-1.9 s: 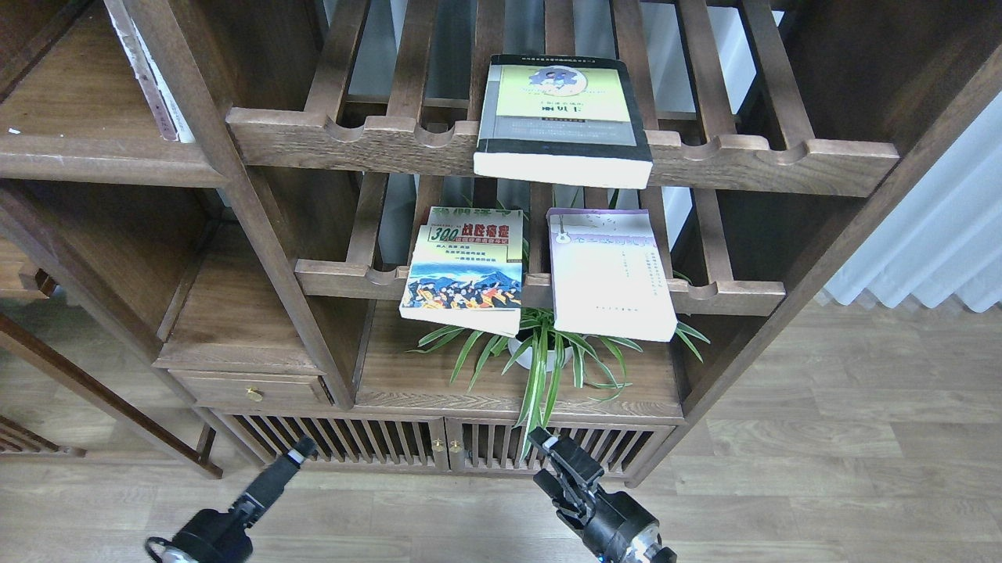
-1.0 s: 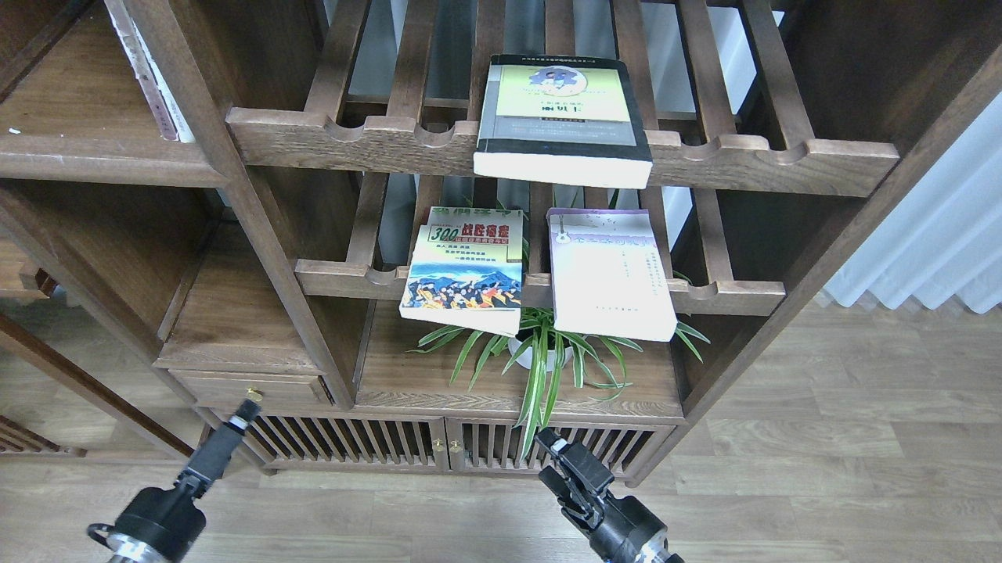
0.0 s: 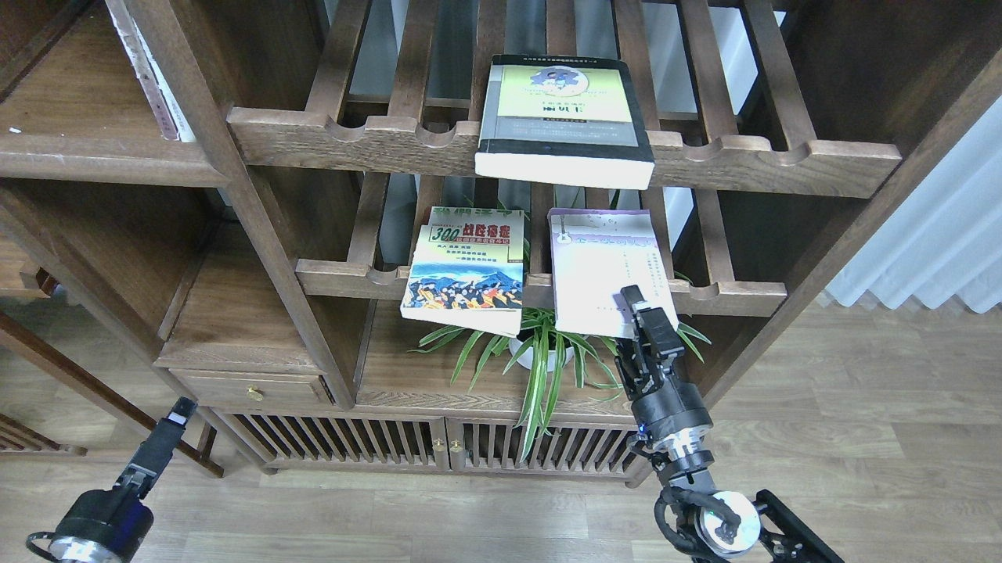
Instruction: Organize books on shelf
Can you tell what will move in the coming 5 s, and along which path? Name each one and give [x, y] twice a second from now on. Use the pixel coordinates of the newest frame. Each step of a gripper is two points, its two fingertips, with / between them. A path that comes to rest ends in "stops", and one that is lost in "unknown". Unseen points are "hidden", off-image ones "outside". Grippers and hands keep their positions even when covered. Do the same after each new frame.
pale lavender book: [609, 274] [609, 266] [595, 317] [561, 418] [497, 470] [456, 482] [445, 494] [441, 494] [441, 492] [434, 479] [421, 483]
robot's left gripper: [156, 397]/[222, 431] [136, 409]/[202, 442] [148, 412]/[212, 446] [196, 428]/[254, 466] [280, 446]/[334, 486] [313, 452]/[367, 492] [357, 457]/[410, 499] [398, 465]/[430, 492] [428, 481]/[433, 485] [415, 466]/[419, 469] [380, 484]/[384, 488]
robot's right gripper: [632, 299]/[602, 306] [624, 291]/[621, 291] [605, 367]/[602, 368] [578, 459]/[575, 460] [506, 510]/[503, 512] [478, 493]/[476, 496] [472, 517]/[469, 520] [471, 516]/[469, 519] [474, 518]/[471, 521] [497, 496]/[465, 529] [513, 486]/[468, 531]

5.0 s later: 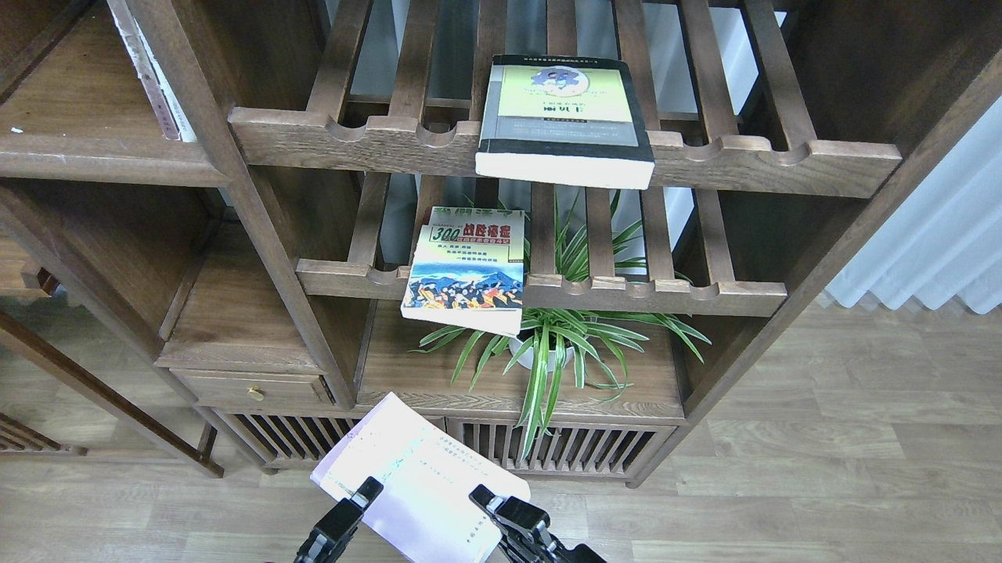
pale lavender book: [420, 483] [420, 484] [420, 485] [424, 483] [362, 436] [317, 428] [168, 347] [46, 282] [14, 224] [4, 144] [26, 39]
robot's left gripper: [380, 485]/[384, 488] [379, 484]/[385, 489] [379, 482]/[383, 485] [381, 482]/[385, 486] [321, 427]/[326, 430] [272, 425]/[277, 428] [121, 338]/[128, 341] outside outside outside outside
robot's right gripper: [513, 486]/[468, 531] [515, 487]/[466, 536] [514, 487]/[466, 537] [489, 500]/[487, 501] [521, 496]/[474, 545] [525, 488]/[477, 536] [527, 491]/[479, 538] [528, 494]/[480, 541] stops

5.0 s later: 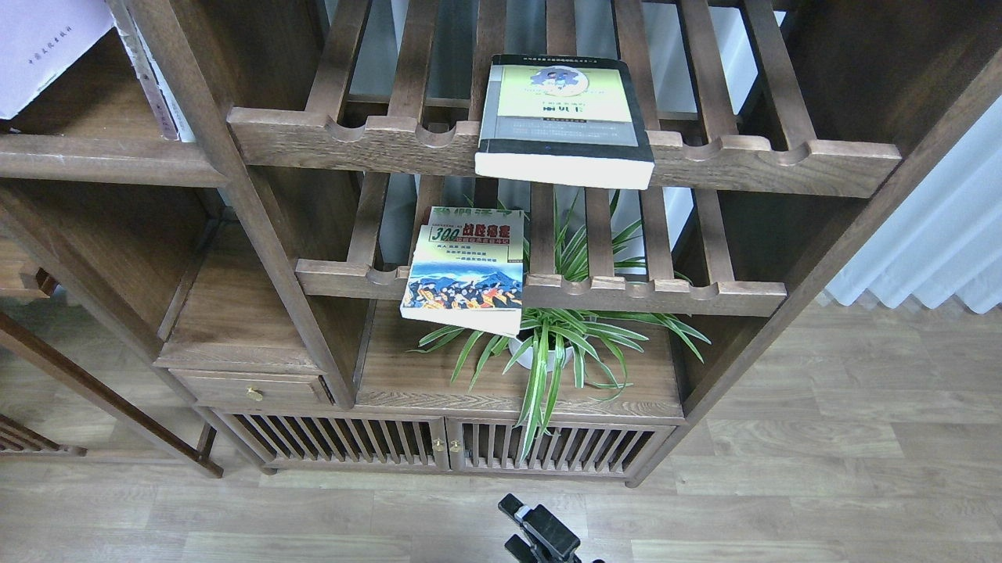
pale lavender book: [28, 28] [57, 10] [84, 17] [81, 59] stops
robot's left gripper: outside outside outside outside outside outside outside [27, 293]/[101, 337] [44, 319]/[115, 363] stops
robot's right gripper: [530, 500]/[482, 547] [531, 498]/[483, 544] [532, 497]/[484, 543] [532, 497]/[484, 542] [532, 495]/[484, 540] [542, 486]/[491, 526] [533, 462]/[479, 501] [532, 371]/[470, 408] [535, 306]/[468, 348] [540, 205]/[462, 259] [545, 161]/[465, 215]

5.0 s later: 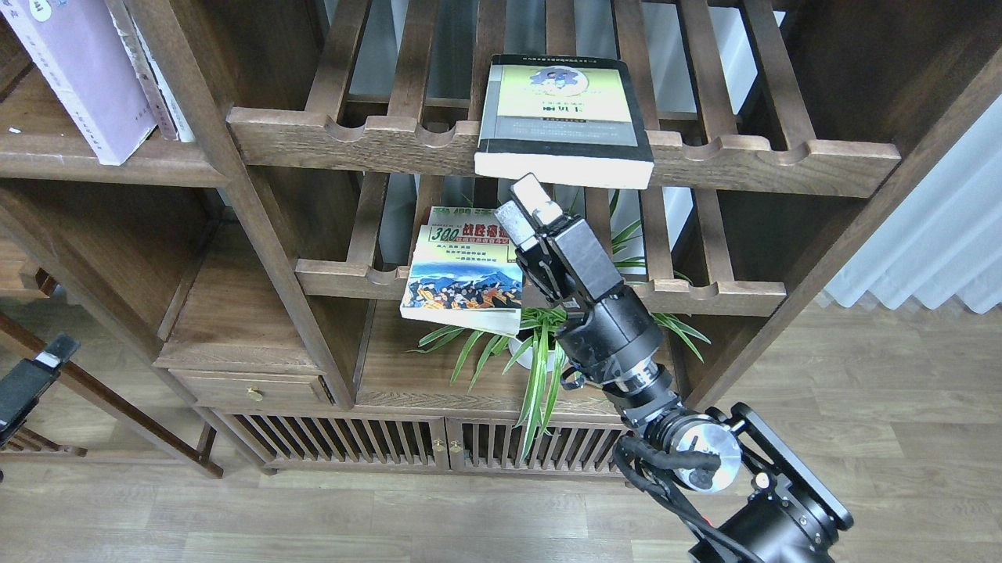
dark gray book with yellow-green cover panel: [564, 120] [564, 120] [564, 120] [568, 117] [568, 117] [592, 91] [616, 167] [641, 257] [683, 362] [676, 412] [542, 434]
robot's left gripper: [41, 327]/[112, 370] [33, 324]/[106, 367] [35, 322]/[108, 366] [31, 320]/[106, 364] [30, 319]/[105, 364] [32, 312]/[107, 356] [42, 307]/[115, 352] [69, 319]/[138, 363] [85, 328]/[152, 372] [188, 386]/[240, 431] [268, 422]/[317, 463]
robot's right gripper: [545, 161]/[465, 215] [564, 126]/[483, 178] [584, 108]/[503, 156] [581, 111]/[520, 145] [570, 124]/[539, 141] [583, 142]/[579, 144] [613, 260]/[608, 262] [650, 361]/[646, 363] [698, 430]/[694, 431] [655, 456]/[652, 458] [555, 472]/[551, 475]

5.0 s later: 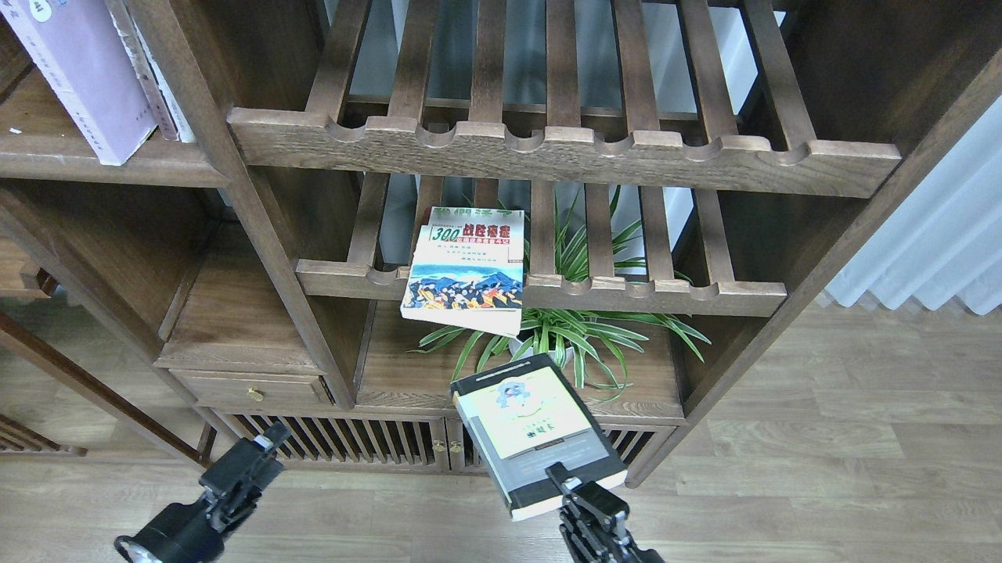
pale lavender book: [81, 59] [81, 59] [81, 59] [81, 59] [81, 59] [81, 59] [81, 59] [81, 59] [94, 59] [97, 58] [114, 57]
dark gray book with yellow-green cover panel: [537, 435] [453, 463] [440, 472] [437, 474] [378, 450] [98, 326] [40, 255] [81, 224] [29, 82] [13, 75] [15, 39]
robot's left gripper: [271, 423]/[320, 464] [352, 439]/[398, 480] [413, 447]/[432, 464] [433, 456]/[439, 461] [345, 426]/[351, 431] [86, 300]/[92, 304] [23, 233]/[30, 237] [60, 185]/[68, 189] outside outside outside
robot's right gripper: [551, 473]/[547, 475] [471, 501]/[467, 504] [462, 515]/[457, 519] [471, 509]/[452, 527] [489, 501]/[435, 559] [489, 511]/outside [490, 515]/outside stops

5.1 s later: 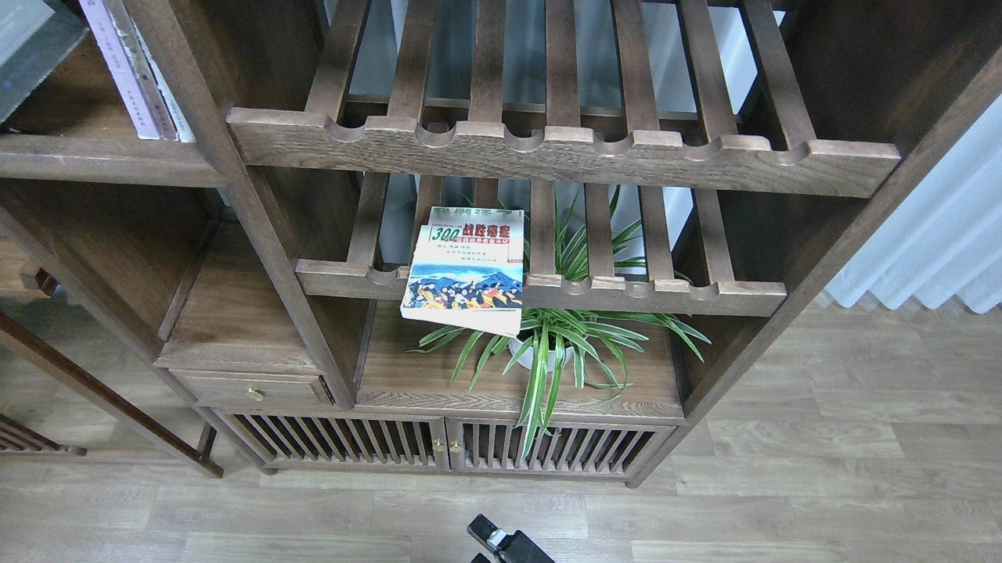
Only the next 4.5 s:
dark gray book with yellow-green cover panel: [16, 31] [19, 23] [23, 11] [57, 8] [52, 9] [35, 9] [41, 8] [58, 11] [70, 31] [81, 52]
robot's right gripper: [495, 517]/outside [494, 516]/outside [495, 517]/outside [495, 511]/outside [494, 508]/outside [495, 507]/outside [494, 506]/[441, 561] [494, 504]/[441, 560] [493, 501]/[440, 557] [501, 486]/[448, 540]

